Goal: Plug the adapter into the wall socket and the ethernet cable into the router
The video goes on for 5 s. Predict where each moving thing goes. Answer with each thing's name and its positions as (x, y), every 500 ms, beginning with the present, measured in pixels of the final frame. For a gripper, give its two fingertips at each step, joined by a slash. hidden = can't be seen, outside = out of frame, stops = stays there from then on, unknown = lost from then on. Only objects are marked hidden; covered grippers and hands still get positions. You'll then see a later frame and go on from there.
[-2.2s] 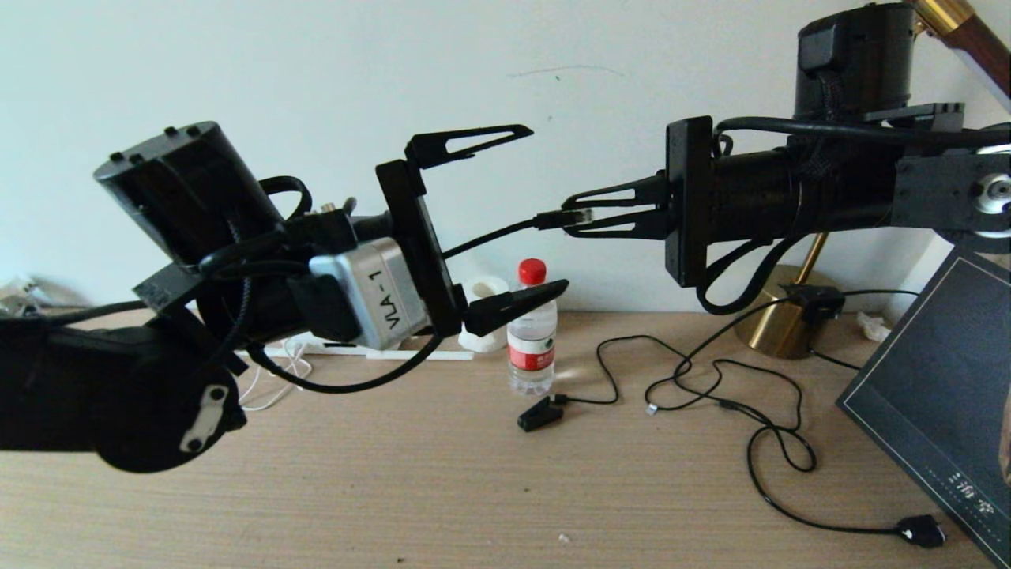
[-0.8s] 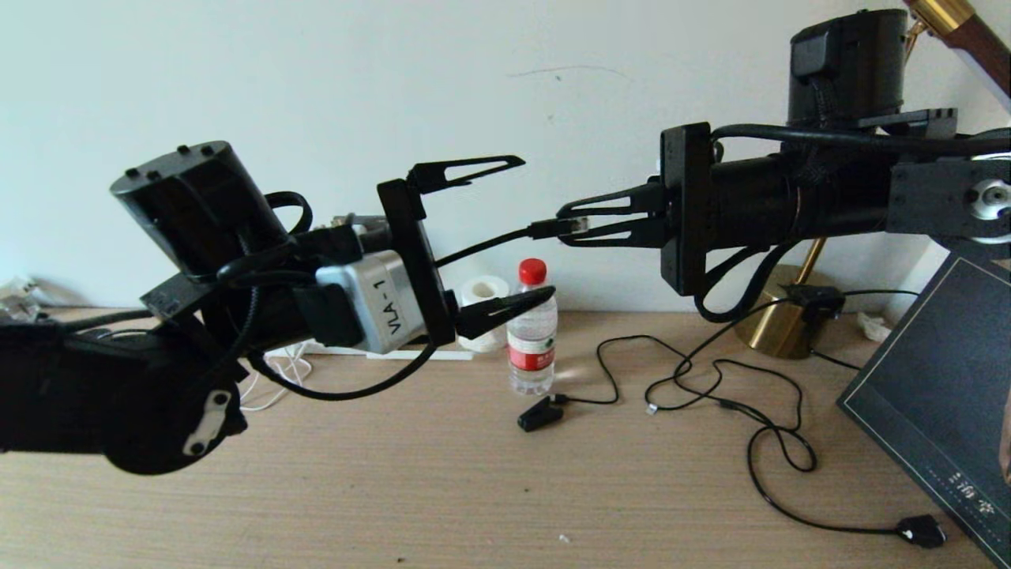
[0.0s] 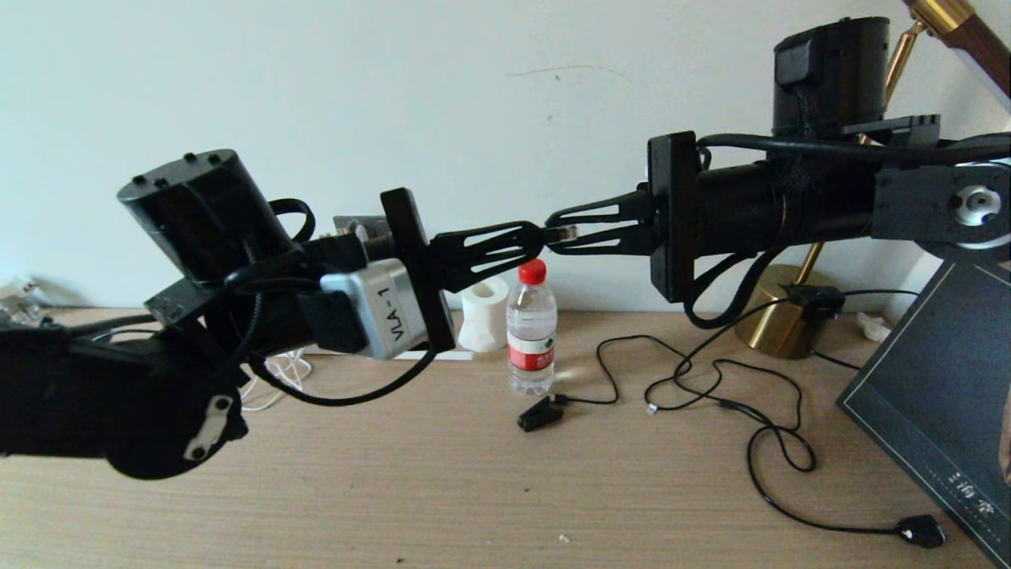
black ethernet cable: (499, 245) (475, 265) (253, 329) (193, 362) (194, 390) (205, 421) (199, 446) (187, 458) (193, 462) (199, 453) (196, 446)
robot's left gripper: (538, 234)/(540, 241) (525, 248)/(526, 255) (385, 240)/(388, 244) (320, 233)/(323, 233) (289, 285)/(292, 285) (280, 309)/(285, 308) (316, 347)/(320, 346) (310, 383)/(315, 382) (313, 396)/(317, 395) (321, 380)/(325, 379) (322, 368)/(326, 367)
robot's right gripper: (550, 221)/(551, 232) (551, 190)/(558, 257) (639, 178)/(653, 270) (885, 286)/(923, 306) outside outside outside stops

